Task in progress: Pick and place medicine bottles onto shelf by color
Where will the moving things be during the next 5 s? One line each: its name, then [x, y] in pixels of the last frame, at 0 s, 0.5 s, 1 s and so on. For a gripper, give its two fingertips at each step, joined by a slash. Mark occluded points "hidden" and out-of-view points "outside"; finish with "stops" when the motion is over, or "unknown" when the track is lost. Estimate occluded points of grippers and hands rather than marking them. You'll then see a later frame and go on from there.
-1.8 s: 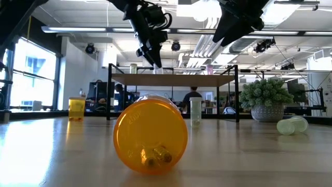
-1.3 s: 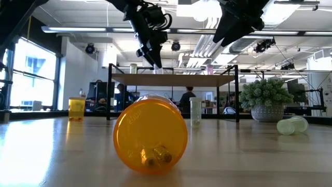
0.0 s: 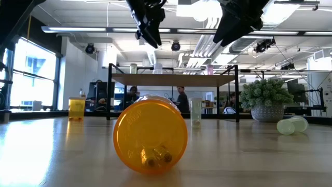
robot's left gripper: [157, 48]/[160, 45] [158, 35]/[160, 29] [149, 38]/[150, 31] [147, 39]/[146, 29] [143, 30]/[141, 18] [147, 25]/[147, 13] [149, 21]/[149, 9] [151, 18]/[151, 5] [151, 18]/[151, 5] [151, 19]/[152, 6] [152, 20]/[152, 8]
robot's right gripper: [215, 43]/[221, 47] [216, 44]/[222, 48] [222, 44]/[226, 50] [255, 34]/[254, 46] [316, 11]/[306, 41] outside outside outside outside outside outside

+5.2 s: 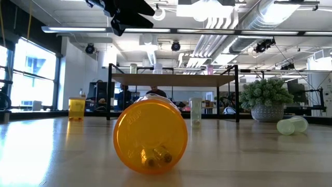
orange medicine bottle: hidden hidden hidden [187, 43] [188, 41] [193, 39] [188, 53] [184, 67] [185, 68] stops
robot's left gripper: [153, 26]/[154, 15] [153, 39]/[155, 32] [149, 47]/[151, 41] [148, 50]/[150, 45] [146, 52]/[148, 48] stops
robot's right gripper: outside [285, 62]/[286, 70] [205, 39]/[213, 45] [180, 36]/[186, 40] [182, 36]/[189, 39] [187, 34]/[193, 37] [178, 54]/[183, 56] [177, 64]/[183, 67] [179, 68]/[185, 70] [179, 68]/[187, 71] [179, 60]/[186, 63]

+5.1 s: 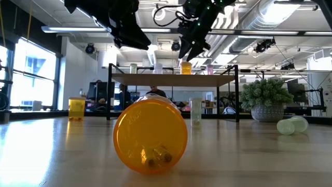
robot's left gripper: [148, 49]/[150, 45] [150, 14]/[152, 7] [142, 4]/outside [134, 11]/[135, 3] [120, 19]/[114, 7] [107, 14]/outside [112, 22]/[104, 9] [114, 25]/[107, 13] [114, 24]/[108, 13] [115, 22]/[108, 11] [115, 22]/[109, 11]
robot's right gripper: [179, 58]/[187, 61] [182, 41]/[188, 45] [183, 22]/[186, 30] [176, 24]/[178, 34] [177, 28]/[182, 39] [197, 50]/[205, 57] [212, 82]/[221, 85] [202, 87]/[210, 89] [192, 87]/[200, 89] [189, 100]/[197, 100] [191, 102]/[195, 102]

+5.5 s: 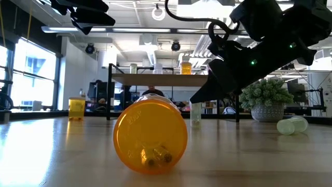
pale green medicine bottle: [196, 112] [191, 100] [178, 59] [166, 45] [158, 35] [150, 25] [144, 19] [141, 21] stops
robot's left gripper: [115, 22]/[109, 11] [115, 22]/[108, 11] [116, 24]/[111, 14] [127, 39]/[127, 34] [131, 48]/[132, 42] [139, 36]/[139, 27] [141, 28]/[141, 18] [143, 33]/[143, 25] [143, 31]/[143, 27] stops
robot's right gripper: [192, 102]/[195, 102] [188, 88]/[191, 89] [177, 46]/[181, 49] [164, 36]/[167, 39] [154, 16]/[156, 20] outside [142, 7]/[144, 11] [140, 8]/[142, 12] [140, 9]/[142, 14] [140, 9]/[143, 15] outside/[151, 4]

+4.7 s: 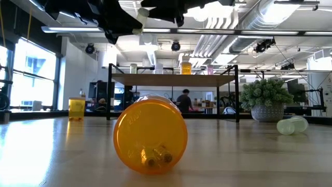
pale green medicine bottle: [141, 22] [138, 22] [135, 25] [132, 29] [126, 33] [122, 38] [122, 39] [122, 37] stops
robot's left gripper: [143, 31]/[143, 28] [141, 31]/[141, 28] [137, 34]/[138, 31] [133, 36]/[134, 34] [129, 41]/[129, 39] [125, 46]/[126, 43] [125, 47]/[125, 45] [125, 45]/[125, 42] stops
robot's right gripper: [142, 4]/[145, 14] outside/[155, 3] outside/[161, 4] outside outside/[155, 5] [132, 11]/[136, 18] [122, 14]/[126, 24] [117, 22]/[122, 33] [117, 24]/[120, 32] stops

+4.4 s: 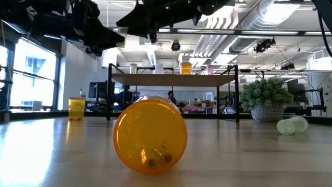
pale lavender medicine bottle: [158, 70] [158, 70] [158, 70] [158, 70] [158, 70] [158, 70] [158, 70] [158, 70] [158, 70] [165, 70] [165, 70]
pale green medicine bottle: [122, 36] [122, 36] [123, 36] [128, 28] [131, 35] [130, 52] [131, 54] [130, 62] [129, 64] [129, 68] [129, 69]
robot's left gripper: [126, 43]/[125, 40] [126, 43]/[125, 41] [125, 47]/[124, 41] [117, 44]/[117, 39] [112, 54]/[113, 50] stops
robot's right gripper: [117, 24]/[120, 30] [118, 25]/[120, 30] [118, 26]/[120, 31] [126, 21]/[128, 25] [131, 15]/[134, 18] [125, 42]/[128, 45] [128, 49]/[131, 52] [126, 56]/[129, 58] [125, 58]/[128, 60] [124, 62]/[127, 64] [124, 62]/[128, 65]

